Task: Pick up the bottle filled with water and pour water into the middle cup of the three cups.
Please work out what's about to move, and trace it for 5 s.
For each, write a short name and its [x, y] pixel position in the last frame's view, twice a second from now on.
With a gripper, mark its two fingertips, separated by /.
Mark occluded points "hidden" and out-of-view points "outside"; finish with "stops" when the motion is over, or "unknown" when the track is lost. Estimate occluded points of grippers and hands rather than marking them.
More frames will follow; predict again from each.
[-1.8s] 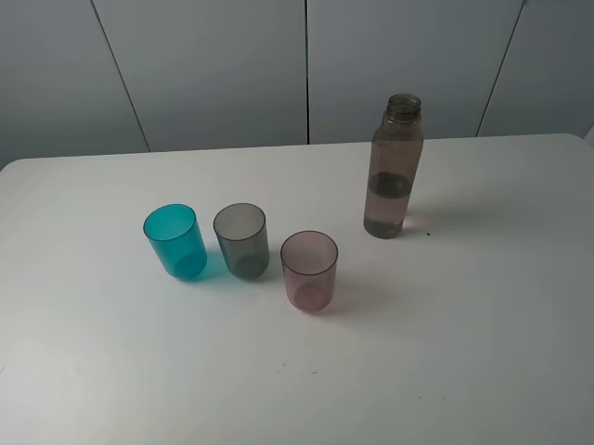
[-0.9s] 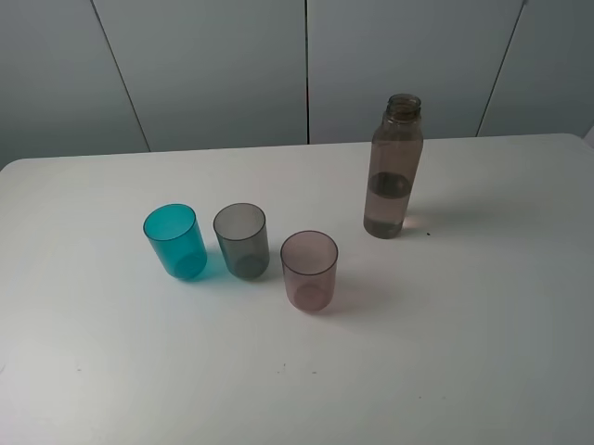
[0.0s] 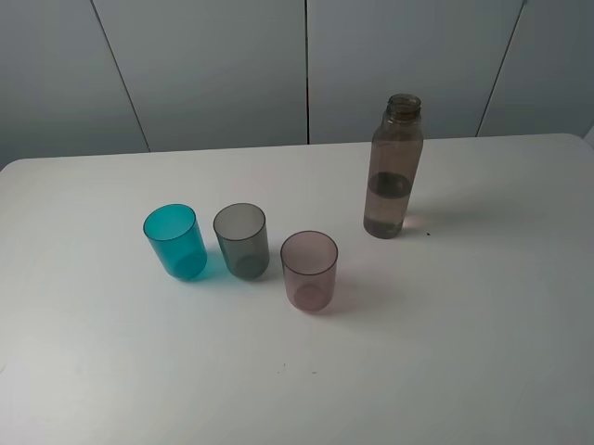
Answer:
black robot gripper: outside outside outside [448, 172]/[449, 167] [415, 193]/[416, 187] [389, 207]/[391, 200] [374, 213]/[376, 207] [367, 205]/[378, 198] [362, 199]/[386, 187] [357, 195]/[389, 180] [351, 187]/[392, 170]

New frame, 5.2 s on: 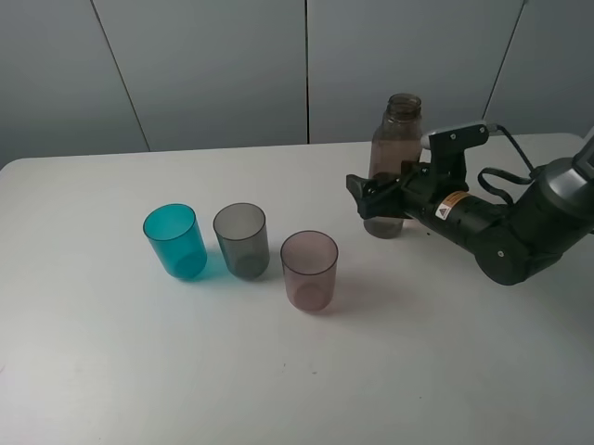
translucent brown bottle: [393, 168] [393, 168] [393, 168] [391, 167] [390, 166] [388, 165] [360, 141] [329, 114] [308, 117] [292, 134] [283, 145]
black robot gripper: [348, 184]/[393, 166] [346, 174]/[391, 158] [345, 173]/[391, 158] [348, 173]/[388, 159] [351, 173]/[384, 161] [353, 173]/[381, 163] [327, 154]/[354, 143] [298, 132]/[324, 120] [286, 139]/[310, 116] [286, 157]/[298, 123] [290, 166]/[288, 129]

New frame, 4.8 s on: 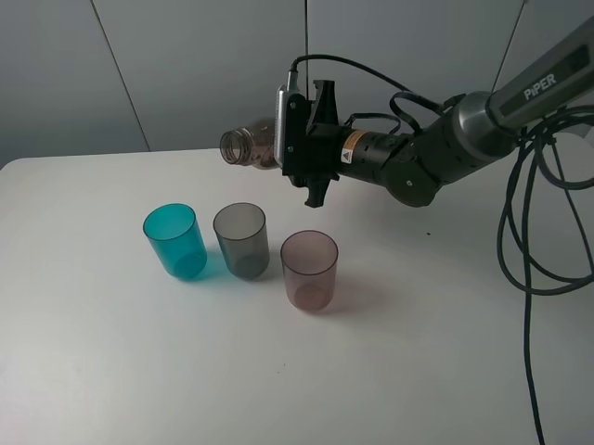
translucent brown bottle: [283, 143] [284, 147] [285, 147] [286, 146] [286, 145] [287, 144] [288, 142] [289, 130] [289, 121] [289, 113] [283, 117]
black robot gripper: [287, 165]/[290, 128] [295, 168]/[286, 130] [298, 165]/[283, 131] [300, 162]/[281, 129] [302, 159]/[279, 129] [304, 156]/[278, 129] [304, 154]/[278, 128] [303, 142]/[272, 110] [300, 130]/[266, 98] [296, 118]/[262, 89] [290, 120]/[252, 93]

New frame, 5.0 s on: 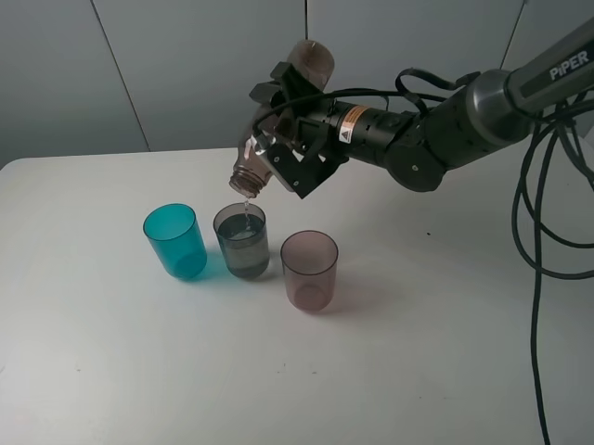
translucent brown bottle: [282, 118] [284, 123] [320, 93] [379, 89] [392, 122] [390, 138] [387, 145] stops
black robot gripper: [290, 121]/[251, 94] [295, 138]/[276, 104] [302, 116]/[321, 87] [344, 108]/[376, 93] [357, 135]/[387, 124] [357, 150]/[386, 139] [354, 158]/[382, 144] [356, 177]/[390, 158] [390, 182]/[412, 169] [466, 115]/[468, 108] [564, 113]/[565, 104]

